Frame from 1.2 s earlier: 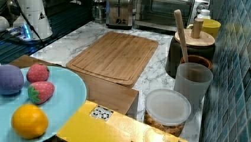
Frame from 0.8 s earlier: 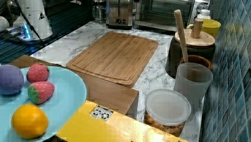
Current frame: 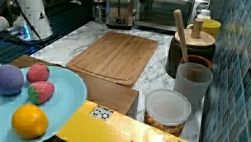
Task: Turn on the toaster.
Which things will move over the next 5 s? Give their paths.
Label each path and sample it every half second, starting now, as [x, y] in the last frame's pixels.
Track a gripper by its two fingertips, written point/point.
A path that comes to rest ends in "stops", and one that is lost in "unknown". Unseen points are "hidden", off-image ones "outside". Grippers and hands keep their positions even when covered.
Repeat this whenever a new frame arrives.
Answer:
black toaster lever: [118, 5] [118, 5] [118, 5] [118, 5] [118, 5] [118, 5] [118, 5] [118, 5] [118, 7] [118, 10] [118, 13]
robot gripper: outside outside outside outside outside outside [116, 2]/[119, 2] [117, 3]/[119, 3] [117, 6]/[120, 6] [117, 9]/[120, 9] [118, 12]/[120, 12]

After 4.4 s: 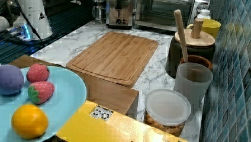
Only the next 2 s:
black toaster lever: [118, 9] [118, 12] [118, 15] stops
robot gripper: [117, 9]/[120, 9] [117, 12]/[120, 12] [118, 15]/[120, 15] stops

